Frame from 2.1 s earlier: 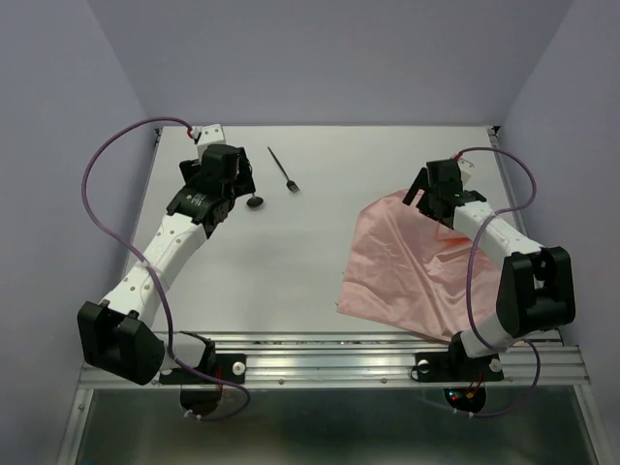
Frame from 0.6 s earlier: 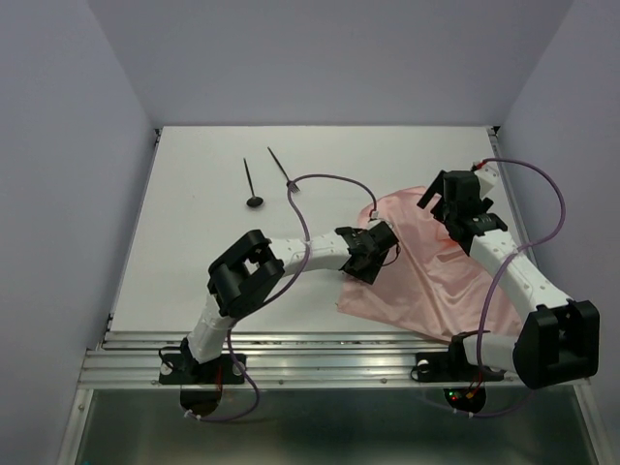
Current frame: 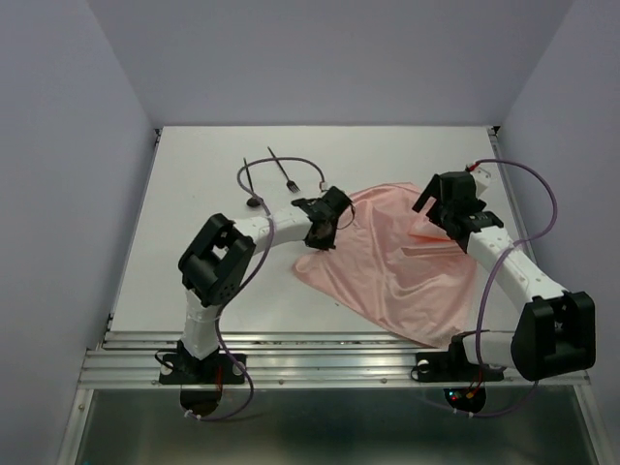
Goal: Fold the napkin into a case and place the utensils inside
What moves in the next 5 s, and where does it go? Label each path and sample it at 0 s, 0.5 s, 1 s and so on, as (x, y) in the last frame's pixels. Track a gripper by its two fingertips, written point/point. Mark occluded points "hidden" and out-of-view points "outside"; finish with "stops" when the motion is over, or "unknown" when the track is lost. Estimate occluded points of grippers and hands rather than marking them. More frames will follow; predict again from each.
pink napkin: (397, 262) (354, 251) (360, 239) (375, 212) (376, 211) (368, 212) stops
robot's left gripper: (323, 247)/(323, 247) (292, 232)/(292, 232) (298, 221)/(298, 221) (309, 211)/(309, 211) (300, 226)/(300, 226) (278, 224)/(299, 222) (263, 252)/(284, 249) (270, 255)/(281, 252) (277, 252)/(277, 252) (273, 249)/(273, 249) (273, 249)/(273, 249)
robot's right gripper: (422, 204)/(450, 220) (403, 234)/(429, 247) (416, 190)/(416, 190) (415, 202)/(442, 212) (422, 244)/(448, 260) (419, 242)/(445, 258) (416, 236)/(442, 253) (414, 233)/(440, 250) (414, 239)/(435, 254) (416, 259)/(437, 275) (420, 270)/(437, 283)

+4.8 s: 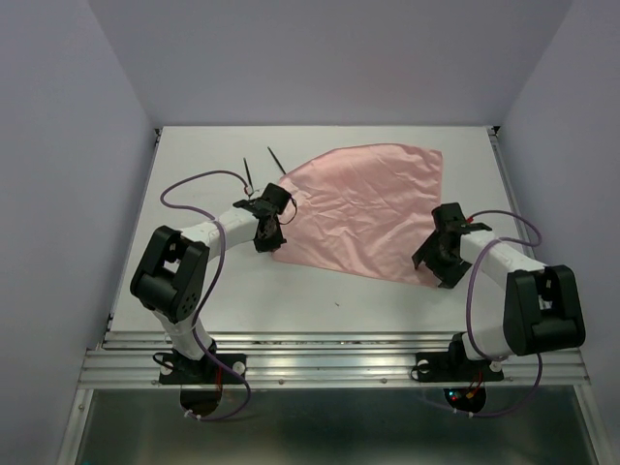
pink napkin: (366, 214) (366, 214) (365, 213) (365, 213) (366, 214) (366, 214) (366, 214) (366, 201) (373, 181) (381, 167) (324, 190)
robot's left gripper: (273, 249)/(273, 249) (273, 249)/(273, 249) (273, 249)/(273, 249) (273, 249)/(273, 249) (273, 250)/(273, 250) (273, 250)/(273, 250) (273, 250)/(273, 250) (274, 248)/(274, 248) (280, 144)/(280, 144) (246, 94)/(246, 94) (217, 104)/(217, 104)
robot's right gripper: (418, 267)/(439, 284) (427, 276)/(430, 278) (427, 272)/(427, 272) (418, 268)/(431, 279) (431, 270)/(444, 281) (423, 275)/(436, 285) (422, 275)/(430, 281) (434, 266)/(434, 266) (472, 160)/(472, 160) (536, 102)/(536, 102) outside

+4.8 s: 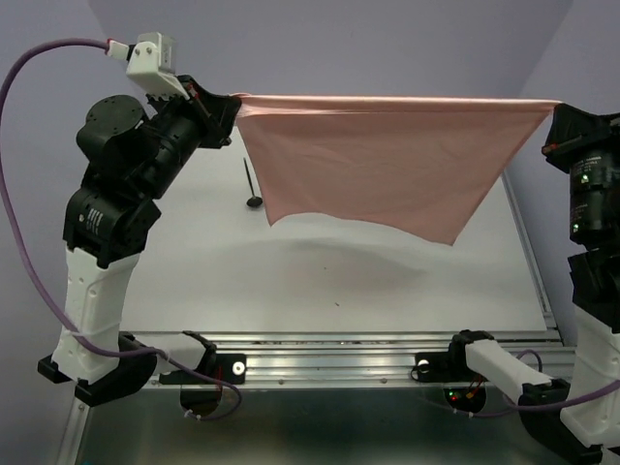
pink napkin: (386, 160) (251, 226) (242, 232) (260, 224) (257, 224) (254, 225) (254, 227) (307, 201) (364, 181) (367, 209) (361, 228)
robot's left gripper: (235, 97)/(235, 97) (246, 130)/(246, 130) (266, 151)/(266, 151) (264, 149)/(264, 149) (258, 149)/(258, 149) (250, 153)/(250, 153) (249, 153)/(249, 153) (259, 146)/(259, 146) (288, 87)/(288, 87) (292, 218)/(292, 218) (289, 226)/(289, 226)
robot's right gripper: (573, 101)/(573, 101) (567, 124)/(567, 124) (379, 211)/(388, 213) (313, 234)/(333, 231) (296, 246)/(316, 233) (285, 248)/(296, 230) (286, 239)/(287, 237) (343, 194)/(343, 194) (433, 120)/(433, 120) (415, 216)/(434, 220) (413, 253)/(432, 265)

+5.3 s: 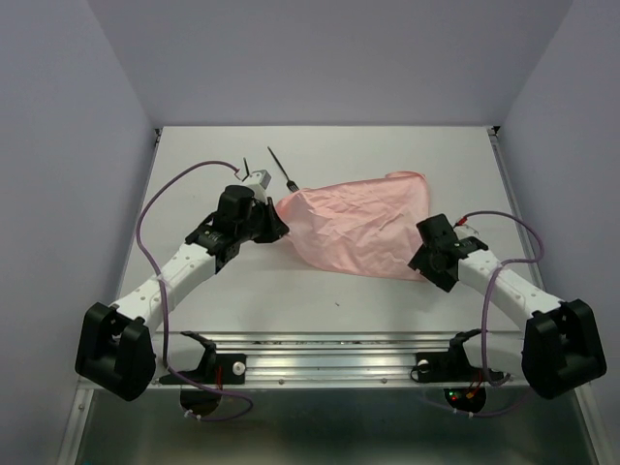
pink napkin: (360, 228) (360, 228) (358, 218) (358, 182) (384, 175) (377, 213) (376, 241) (376, 237) (366, 232) (354, 227) (346, 228)
robot's left gripper: (287, 228)/(287, 228) (286, 228)/(286, 228) (285, 222)/(285, 222) (267, 125)/(267, 125) (228, 122)/(228, 122) (241, 134)/(241, 134) (296, 169)/(296, 169) (303, 163)/(303, 163) (294, 161)/(294, 161) (277, 151)/(277, 151) (272, 160)/(272, 160)
robot's right gripper: (418, 269)/(438, 283) (416, 272)/(425, 278) (424, 258)/(424, 258) (494, 125)/(494, 125) (549, 111)/(549, 111) (540, 128)/(540, 128) (468, 166)/(468, 166) (452, 168)/(452, 168) (441, 166)/(441, 166) (426, 163)/(426, 163) (421, 171)/(421, 171)

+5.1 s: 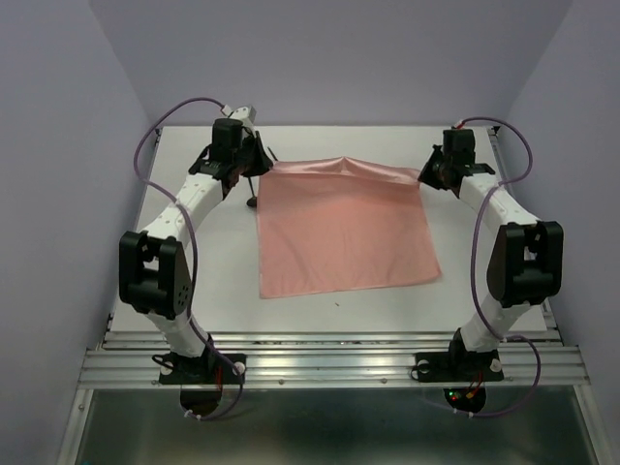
pink napkin: (345, 229) (347, 240) (349, 248) (349, 251) (349, 252) (350, 253) (351, 254) (350, 255) (354, 256) stops
robot's left gripper: (272, 164)/(272, 164) (272, 219)/(272, 219) (272, 239)/(272, 239) (271, 250)/(271, 250) (271, 264)/(271, 264) (267, 257)/(267, 257) (267, 266)/(267, 266) (269, 272)/(269, 272) (272, 268)/(272, 268) (273, 275)/(273, 275) (259, 276)/(286, 266)
robot's right gripper: (422, 178)/(422, 178) (433, 221)/(433, 221) (434, 244)/(434, 244) (436, 254)/(436, 254) (433, 269)/(433, 269) (442, 258)/(442, 258) (438, 269)/(438, 269) (436, 281)/(436, 281) (443, 275)/(443, 275) (443, 278)/(443, 278) (435, 273)/(450, 288)

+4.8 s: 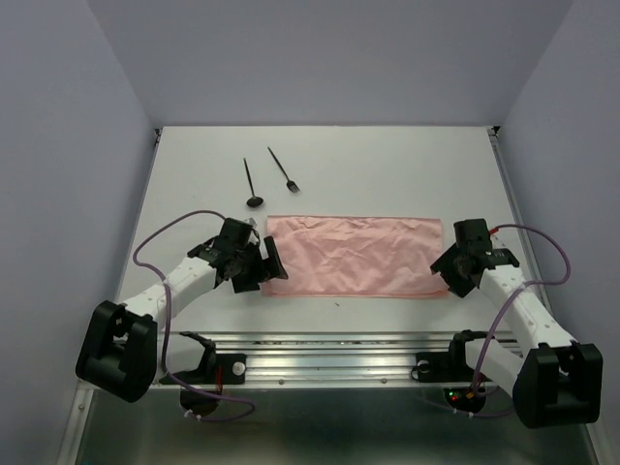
robot's left gripper: (259, 285)/(286, 275) (265, 265)/(288, 257) (259, 282)/(278, 275) (263, 281)/(277, 276) (272, 280)/(272, 280) (261, 253)/(284, 245) (315, 217)/(324, 214) (317, 224)/(326, 221) (315, 223)/(324, 221) (294, 220)/(303, 217) (276, 220)/(285, 216)
robot's right gripper: (436, 273)/(450, 287) (438, 272)/(449, 283) (436, 277)/(444, 284) (434, 276)/(442, 283) (432, 277)/(442, 285) (415, 230)/(424, 236) (353, 220)/(353, 220) (353, 224)/(353, 224) (398, 221)/(398, 221) (420, 225)/(420, 225) (426, 225)/(426, 225)

